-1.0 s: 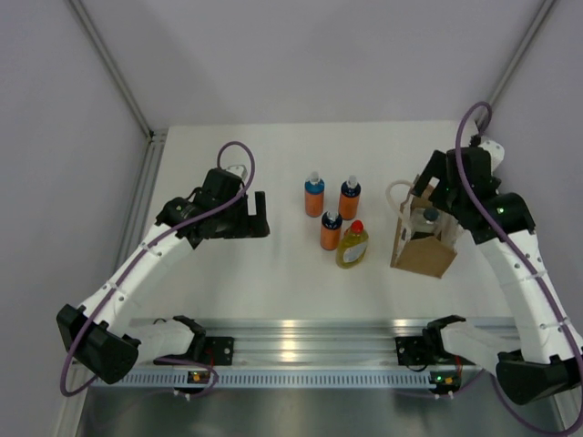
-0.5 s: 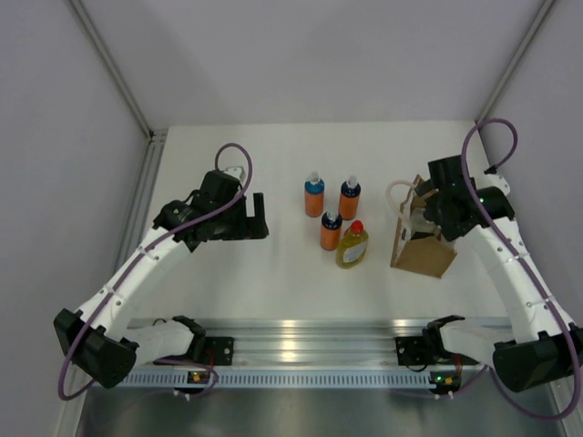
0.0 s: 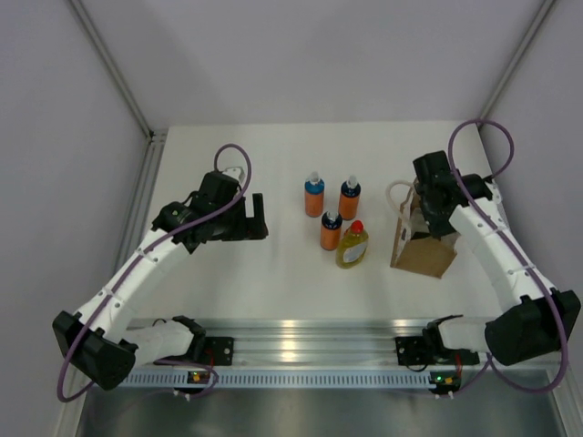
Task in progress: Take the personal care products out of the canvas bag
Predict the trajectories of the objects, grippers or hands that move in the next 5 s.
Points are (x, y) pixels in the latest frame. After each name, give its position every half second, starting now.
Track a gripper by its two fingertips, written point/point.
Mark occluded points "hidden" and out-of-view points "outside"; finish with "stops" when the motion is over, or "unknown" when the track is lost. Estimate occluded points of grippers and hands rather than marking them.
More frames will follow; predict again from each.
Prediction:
clear bottle with dark cap: (423, 227) hidden hidden hidden (429, 210) (428, 181) (387, 160) (305, 178) (271, 220) (269, 229) (269, 229)
robot's left gripper: (236, 233)/(268, 232) (235, 233)/(267, 232) (232, 233)/(265, 233) (232, 233)/(264, 233) (232, 233)/(264, 233) (226, 228)/(260, 228) (219, 220)/(253, 217) (190, 210)/(225, 196) (158, 219)/(192, 197) (162, 220)/(197, 202) (169, 219)/(206, 205)
robot's right gripper: (426, 198)/(436, 226) (422, 214)/(430, 239) (424, 224)/(428, 236) (425, 223)/(431, 235) (435, 201)/(443, 213) (443, 165)/(456, 175) (407, 139)/(420, 145) (297, 171)/(310, 168) (261, 214)/(273, 207) (262, 227)/(273, 220) (256, 217)/(284, 202)

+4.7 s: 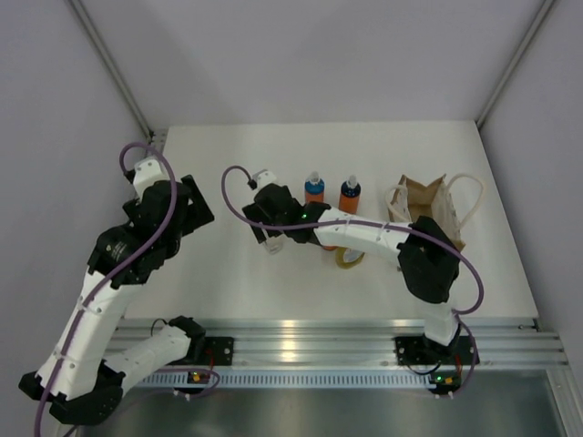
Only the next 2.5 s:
robot's left gripper: (167, 221)/(203, 205) (173, 208)/(211, 197) (150, 196)/(189, 181) (127, 212)/(168, 194) (147, 233)/(187, 223) (146, 231)/(187, 219)
robot's right gripper: (256, 229)/(279, 216) (295, 174)/(329, 163) (421, 169)/(465, 170) (457, 207)/(503, 212) (466, 210)/(514, 216) (462, 214)/(510, 219)

